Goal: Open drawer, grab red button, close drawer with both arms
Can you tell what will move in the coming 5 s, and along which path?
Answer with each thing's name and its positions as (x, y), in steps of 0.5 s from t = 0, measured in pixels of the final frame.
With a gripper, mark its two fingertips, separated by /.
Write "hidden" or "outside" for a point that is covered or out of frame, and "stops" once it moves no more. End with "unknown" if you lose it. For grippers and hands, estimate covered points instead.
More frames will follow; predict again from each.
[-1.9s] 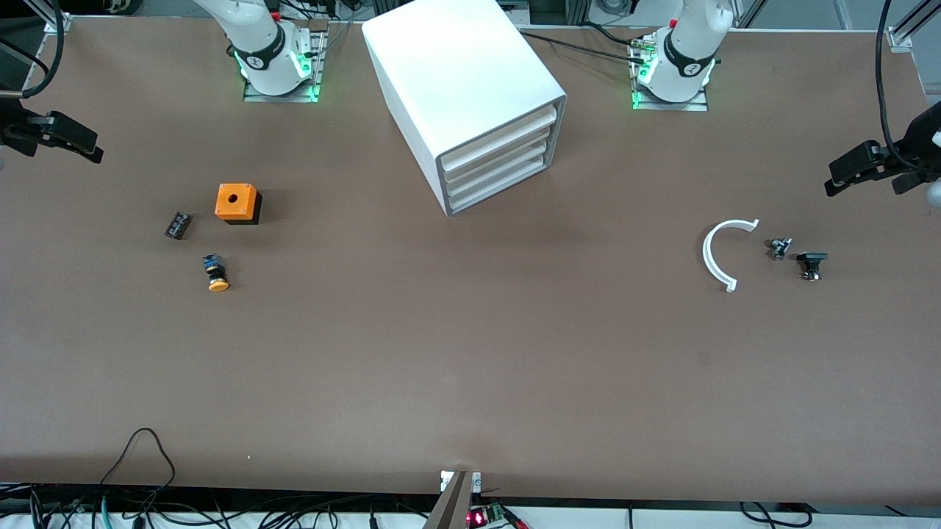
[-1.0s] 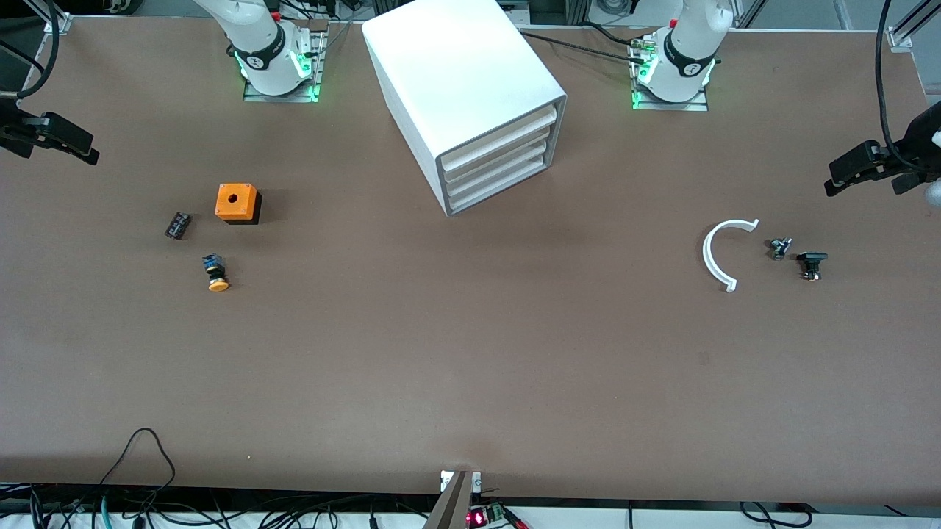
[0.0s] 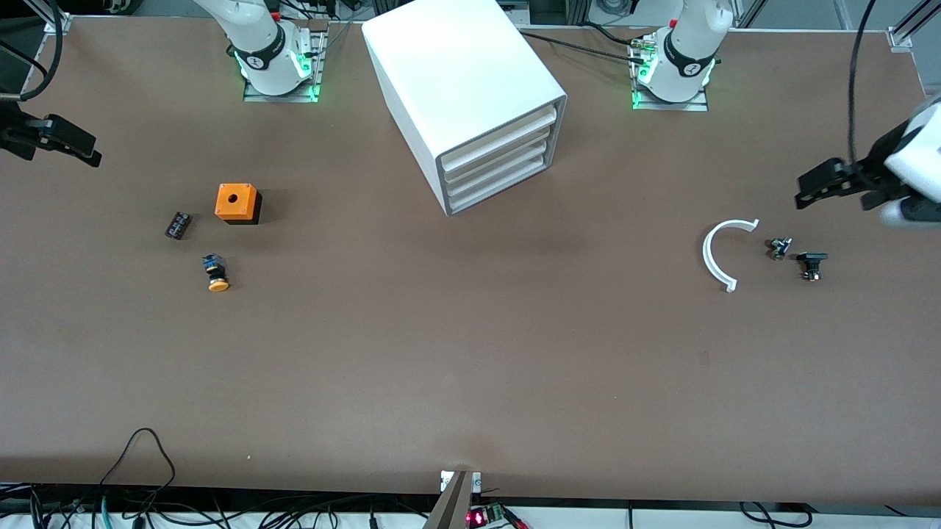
white drawer: (482, 112) (482, 112) (482, 112) (482, 112) (482, 112) (482, 112) (482, 112) (493, 134) (510, 169) (519, 188) (519, 188)
robot's left gripper: (801, 202)/(862, 203) (701, 234)/(750, 241) (598, 226)/(627, 232) (544, 186)/(565, 198) (523, 159)/(543, 172) (506, 143)/(521, 153) (508, 143)/(513, 147) (537, 188)/(541, 191) (548, 219)/(554, 223) (583, 254)/(606, 266) (666, 269)/(694, 283)
robot's right gripper: (36, 156)/(96, 162) (42, 168)/(100, 173) (62, 178)/(119, 182) (70, 182)/(127, 184) (88, 193)/(143, 190) (98, 195)/(152, 191) (105, 196)/(159, 191) (106, 196)/(160, 191) (167, 199)/(218, 185) (263, 222)/(310, 198) (401, 209)/(438, 174)

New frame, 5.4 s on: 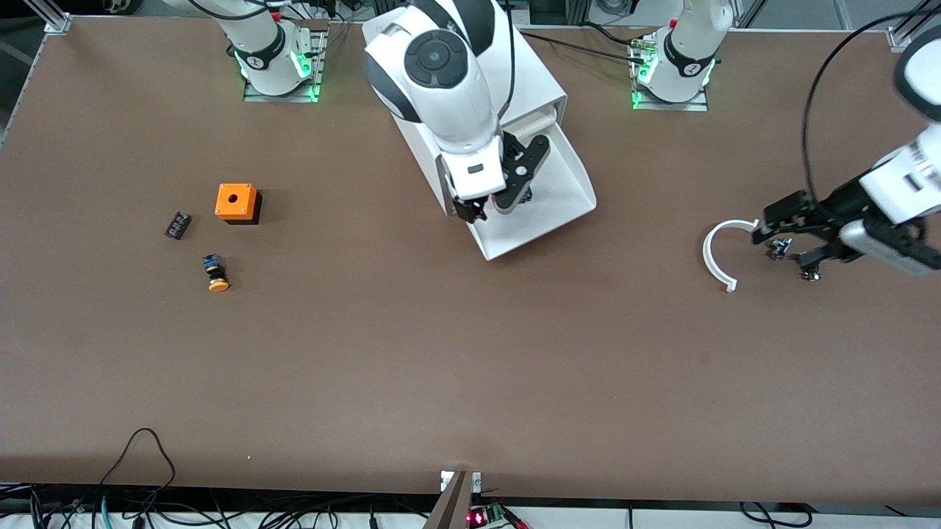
white drawer: (519, 188) (519, 188) (519, 188) (519, 188) (519, 188) (519, 188) (519, 188) (519, 188) (519, 188) (519, 188) (503, 154)
red button: (512, 195) (512, 195) (512, 195) (512, 195) (512, 198) (514, 199) (498, 211) (452, 244) (370, 285) (310, 274) (287, 270)
robot's left gripper: (754, 241)/(798, 262) (817, 203)/(880, 218) (822, 180)/(886, 185) (824, 181)/(888, 185) (825, 181)/(889, 184) (826, 180)/(890, 184) (823, 182)/(887, 186) (740, 239)/(792, 236) (616, 276)/(656, 262) (564, 274)/(600, 261) (522, 222)/(560, 217)
robot's right gripper: (480, 211)/(506, 171) (494, 209)/(499, 165) (515, 206)/(513, 165) (509, 214)/(508, 174) (509, 210)/(507, 183) (513, 201)/(511, 184) (512, 209)/(511, 192) (450, 251)/(457, 232) (351, 287)/(368, 273) (290, 282)/(308, 276) (274, 278)/(291, 273)

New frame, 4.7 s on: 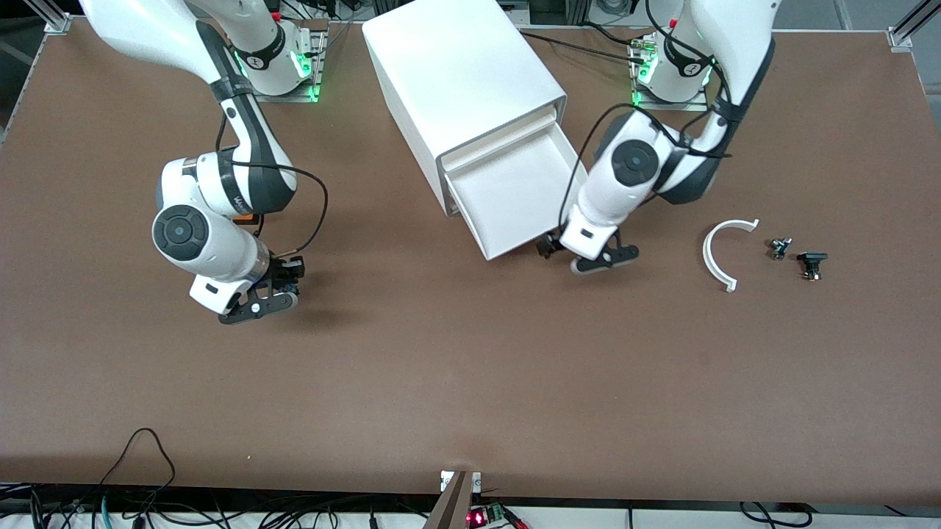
white drawer: (519, 188) (492, 133) (482, 112) stops
robot's left gripper: (548, 256)/(585, 246) (513, 206)/(551, 204) (492, 175)/(531, 177) (523, 211)/(562, 207) (623, 249)/(668, 243) (759, 208)/(816, 208) (775, 187)/(834, 188) (783, 187)/(843, 188) stops
robot's right gripper: (276, 282)/(294, 277) (277, 275)/(294, 271) (270, 271)/(296, 266) (252, 247)/(296, 246) (215, 227)/(266, 225) (107, 230)/(166, 237) (53, 213)/(112, 221) (56, 189)/(114, 195) (57, 176)/(114, 182) stops

